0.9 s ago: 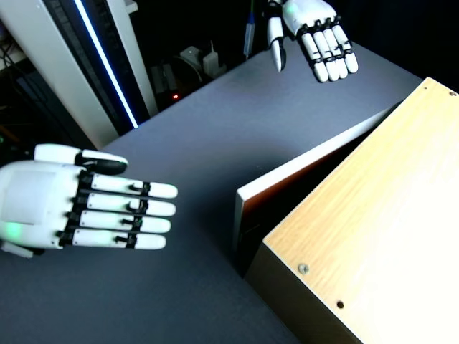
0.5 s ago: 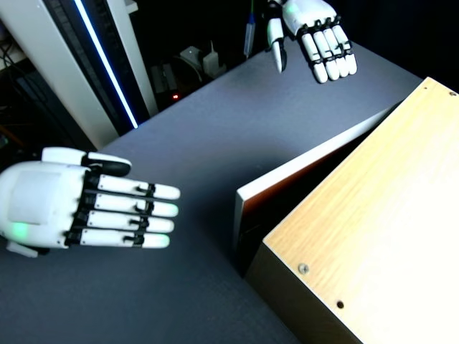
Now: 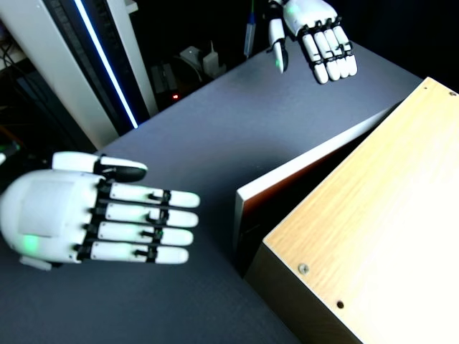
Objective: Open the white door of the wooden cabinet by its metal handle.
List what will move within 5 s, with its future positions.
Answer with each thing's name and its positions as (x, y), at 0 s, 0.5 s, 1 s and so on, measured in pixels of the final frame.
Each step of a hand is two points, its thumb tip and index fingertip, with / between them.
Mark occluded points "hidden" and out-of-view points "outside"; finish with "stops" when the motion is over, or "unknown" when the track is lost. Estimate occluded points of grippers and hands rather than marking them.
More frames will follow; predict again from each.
white cabinet door with brown inner face: (301, 184) (301, 184) (301, 184) (301, 184) (298, 179) (291, 162) (289, 154) (288, 146) (289, 136) (292, 127) (295, 120)
left robot hand: (146, 171)/(199, 201) (161, 181)/(215, 220) (174, 184)/(230, 227) (186, 184)/(243, 230) (186, 178)/(244, 220) (185, 161)/(244, 185) (179, 142)/(239, 162) (174, 124)/(235, 138) (172, 111)/(232, 117) (173, 101)/(233, 99) (176, 93)/(235, 86)

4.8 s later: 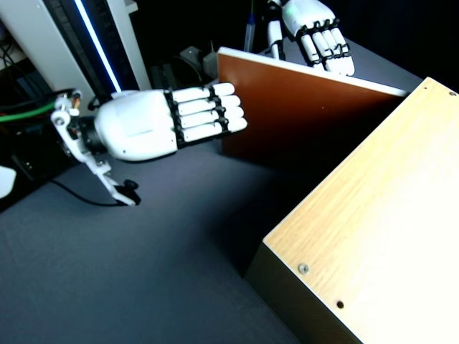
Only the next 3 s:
white cabinet door with brown inner face: (294, 122) (296, 118) (302, 112) (307, 107) (310, 105) stops
left robot hand: (174, 95)/(234, 88) (180, 90)/(237, 83) (191, 76)/(247, 66) (200, 60)/(255, 49) (205, 51)/(258, 41) (202, 62)/(259, 53) (195, 83)/(258, 77)

